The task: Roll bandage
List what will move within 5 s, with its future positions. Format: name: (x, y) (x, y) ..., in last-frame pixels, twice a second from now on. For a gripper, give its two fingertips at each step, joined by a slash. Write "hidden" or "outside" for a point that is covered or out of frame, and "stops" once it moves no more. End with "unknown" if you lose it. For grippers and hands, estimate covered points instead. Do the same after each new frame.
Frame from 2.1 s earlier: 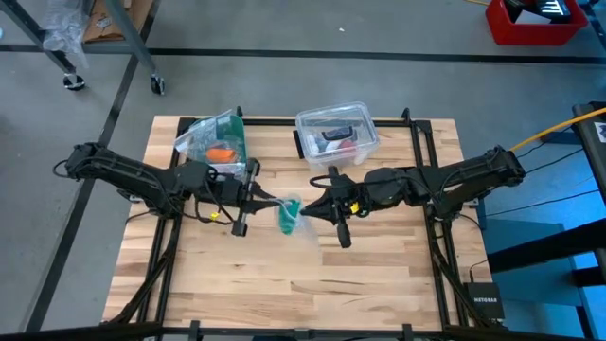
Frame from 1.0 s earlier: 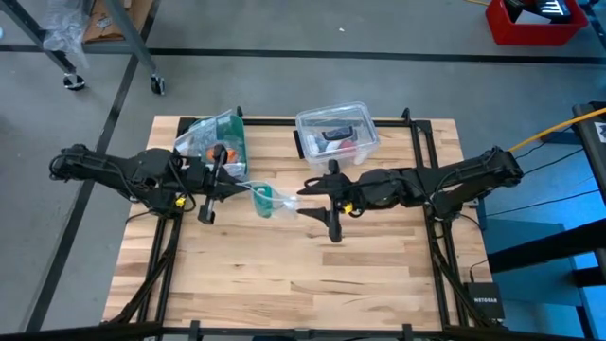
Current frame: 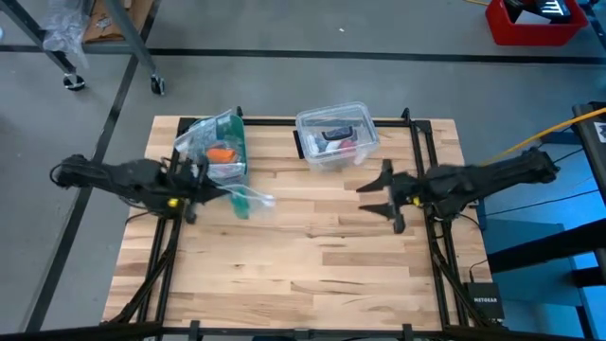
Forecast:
green bandage roll: (241, 203) (264, 213) (274, 215) (276, 220) (275, 223) (275, 224) (291, 228) (307, 233) (298, 226) stops
clear zip bag: (247, 201) (273, 212) (282, 215) (284, 219) (284, 222) (284, 224) (295, 228) (307, 232) (302, 225) stops
robot's left gripper: (231, 190)/(231, 190) (255, 202)/(255, 202) (267, 205)/(267, 205) (268, 208)/(268, 208) (267, 212)/(267, 212) (267, 213)/(267, 213) (267, 211)/(267, 212) (271, 209)/(268, 219) (304, 209)/(303, 219) (305, 210)/(304, 215) (303, 213)/(303, 213)
robot's right gripper: (361, 205)/(359, 190) (349, 214)/(345, 201) (314, 215)/(315, 201) (303, 219)/(304, 207) (303, 224)/(303, 214) (304, 224)/(304, 221) (304, 225)/(304, 225) (306, 221)/(306, 221) stops

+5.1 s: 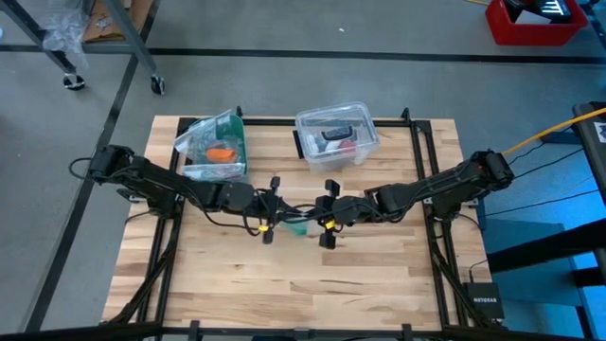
green bandage roll: (294, 225) (290, 229) (283, 226) (281, 222) (285, 223) (288, 223) (281, 217) (279, 215) (279, 213) (269, 195) (230, 154)
clear zip bag: (298, 224) (294, 227) (288, 224) (288, 222) (292, 222) (293, 221) (285, 217) (282, 214) (282, 212) (272, 194) (234, 151)
robot's left gripper: (301, 213)/(301, 213) (288, 216)/(288, 217) (267, 214)/(267, 214) (266, 213)/(266, 214) (280, 205)/(278, 217) (291, 206)/(290, 218) (288, 209)/(288, 209) (283, 205)/(283, 205) (284, 206)/(284, 206) (276, 191)/(276, 191) (228, 142)/(228, 142)
robot's right gripper: (306, 217)/(306, 217) (306, 217)/(306, 217) (306, 217)/(306, 217) (306, 217)/(306, 217) (303, 217)/(303, 216) (298, 215)/(298, 215) (297, 215)/(297, 215) (297, 220)/(297, 220) (296, 224)/(296, 222) (300, 224)/(300, 213) (314, 209)/(314, 198)

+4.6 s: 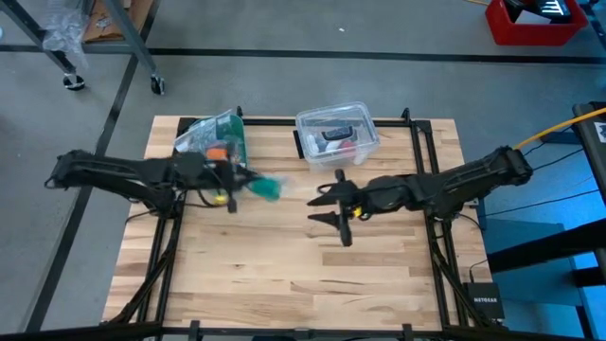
green bandage roll: (264, 188) (222, 146) (210, 161) (216, 153) stops
clear zip bag: (267, 187) (225, 142) (217, 156) (215, 147) stops
robot's left gripper: (268, 181)/(268, 181) (219, 137)/(219, 137) (206, 148)/(206, 148) (214, 162)/(214, 162) (218, 152)/(220, 156) (215, 136)/(221, 145) (203, 130)/(210, 137) (212, 185)/(209, 195) (233, 193)/(229, 203) (235, 188)/(233, 199) (236, 190)/(234, 201)
robot's right gripper: (304, 221)/(304, 209) (314, 210)/(315, 198) (315, 211)/(315, 199) (315, 211)/(315, 199) (315, 211)/(315, 199) (315, 211)/(315, 199) (334, 196)/(334, 184) (343, 203)/(344, 193) (353, 204)/(353, 195) (351, 200)/(353, 191) (353, 199)/(356, 190)

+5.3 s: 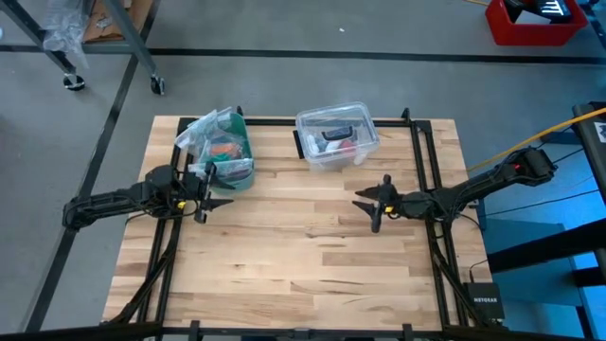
robot's right gripper: (353, 200)/(356, 191) (351, 204)/(354, 195) (352, 198)/(354, 189) (352, 196)/(355, 186) (361, 204)/(360, 194) (372, 206)/(370, 196) (377, 210)/(375, 201) stops

